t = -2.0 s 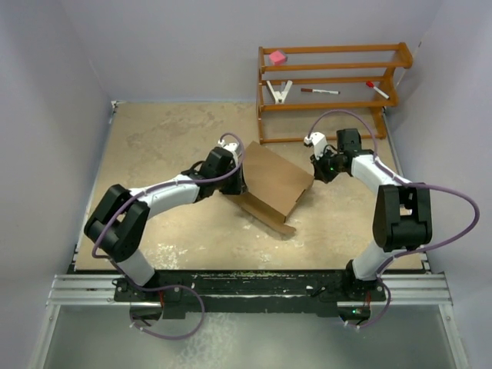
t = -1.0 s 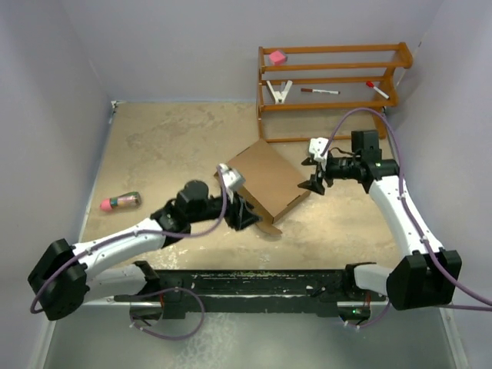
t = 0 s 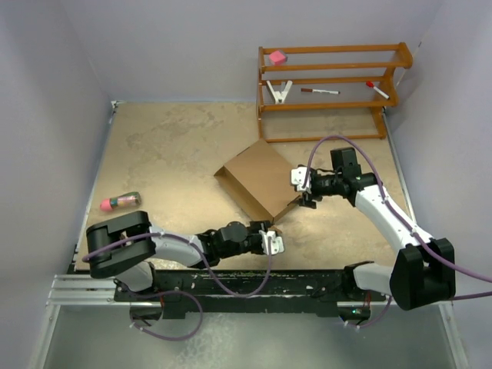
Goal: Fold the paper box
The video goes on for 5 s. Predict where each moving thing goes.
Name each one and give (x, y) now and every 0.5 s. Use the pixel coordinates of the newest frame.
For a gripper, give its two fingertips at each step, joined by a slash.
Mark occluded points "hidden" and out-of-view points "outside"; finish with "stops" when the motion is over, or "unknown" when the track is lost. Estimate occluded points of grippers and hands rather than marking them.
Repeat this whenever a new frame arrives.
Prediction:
robot's left gripper: (275, 225)/(278, 239) (276, 226)/(278, 238) (275, 226)/(276, 235) (275, 229)/(275, 232) (275, 227)/(275, 227) (274, 227)/(274, 227) (272, 225)/(272, 225) (270, 224)/(270, 224) stops
robot's right gripper: (291, 202)/(290, 181) (291, 201)/(291, 181) (291, 201)/(291, 182) (290, 202)/(291, 184) (300, 179)/(311, 169) (298, 180)/(307, 178) (299, 182)/(305, 182) stops

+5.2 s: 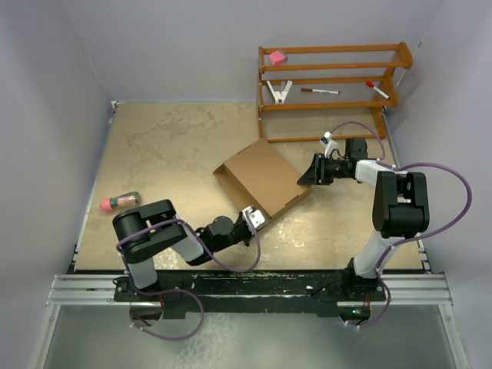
robot's left gripper: (266, 223)/(266, 223) (265, 223)/(265, 223) (264, 223)/(264, 223) (265, 223)/(265, 223) (265, 223)/(265, 223) (265, 222)/(265, 222) (267, 219)/(267, 219) (270, 213)/(273, 216) (253, 195)/(271, 209) (238, 219)/(246, 219) (247, 234)/(248, 234)

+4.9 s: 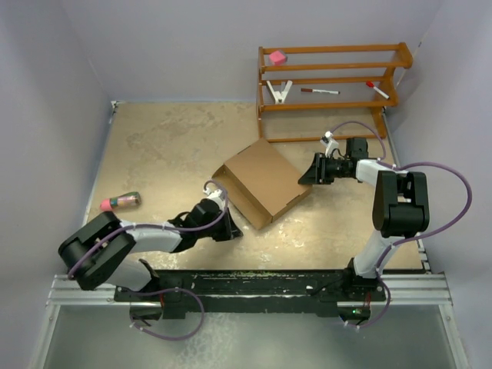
robot's left gripper: (241, 233)/(242, 233) (258, 231)/(260, 231) (264, 222)/(267, 222) (231, 201)/(249, 200) (211, 185)/(229, 177) (215, 178)/(232, 167) (219, 175)/(233, 165) (223, 171)/(231, 165) (223, 171)/(231, 166) (220, 175)/(229, 168) (217, 178)/(228, 169)

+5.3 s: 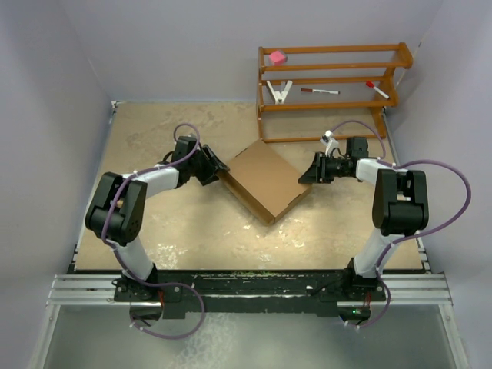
robot's left gripper: (218, 177)/(227, 169) (224, 171)/(225, 170) (217, 176)/(226, 169) (230, 191)/(241, 187) (249, 225)/(260, 219) (263, 220)/(275, 211) (266, 222)/(276, 213) (269, 220)/(275, 215) (274, 217)/(275, 215) (258, 211)/(275, 210) (212, 180)/(228, 176)
robot's right gripper: (300, 181)/(305, 181) (300, 180)/(305, 181) (300, 181)/(305, 181) (300, 181)/(305, 181) (300, 181)/(305, 181) (300, 181)/(305, 181) (300, 181)/(305, 181) (300, 181)/(305, 181) (300, 181)/(305, 181) (299, 182)/(309, 181) (305, 170)/(315, 158)

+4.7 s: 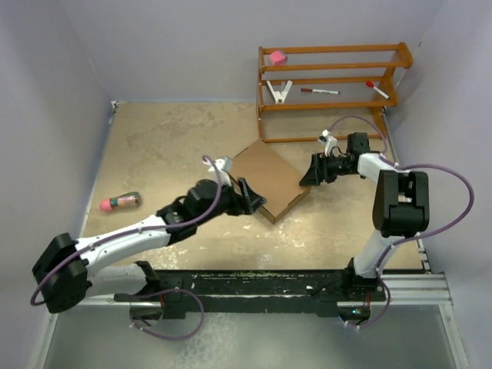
brown cardboard box: (267, 181) (267, 181) (267, 181) (267, 181) (269, 180) (269, 182) (271, 182) (271, 182) (272, 180) (268, 178) (234, 152)
robot's left gripper: (248, 199)/(265, 199) (208, 180)/(222, 173) (219, 180)/(231, 170) (227, 177)/(236, 171) (233, 175)/(235, 174) (218, 181)/(231, 176) (233, 202)/(244, 193) (244, 195)/(254, 187) (250, 190)/(259, 181) (251, 184)/(258, 177) (215, 145)/(229, 144)
robot's right gripper: (300, 183)/(309, 180) (303, 162)/(313, 149) (286, 158)/(295, 153) (285, 164)/(290, 162) (285, 164)/(288, 163) (287, 166)/(294, 164) (295, 170)/(296, 170) (297, 170)/(298, 171) (297, 170)/(298, 171) (299, 167)/(305, 169) (316, 145)/(324, 142)

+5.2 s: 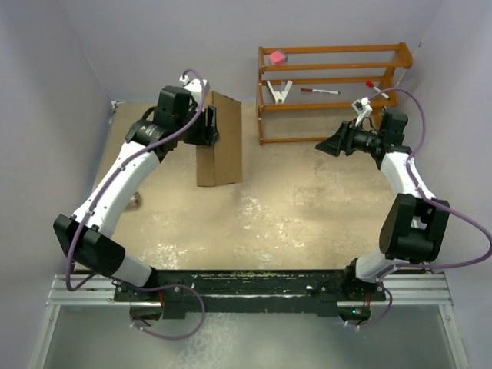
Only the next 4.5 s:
brown cardboard box: (220, 141) (224, 176) (237, 186) (238, 196) (238, 198) (238, 198) (242, 194) (245, 193) stops
robot's left gripper: (203, 134)/(220, 137) (224, 158)/(235, 172) (244, 172)/(255, 195) (254, 179)/(271, 199) (199, 166)/(218, 167) (212, 179)/(225, 177) (225, 179)/(238, 179) (217, 158)/(232, 158) (181, 122)/(204, 129) (163, 102)/(188, 110)
robot's right gripper: (316, 146)/(325, 143) (317, 146)/(325, 143) (316, 148)/(325, 146) (308, 159)/(314, 154) (278, 211)/(278, 210) (265, 216)/(265, 216) (270, 206)/(270, 205) (288, 185)/(287, 178) (320, 122)/(346, 100) (348, 95)/(387, 79)

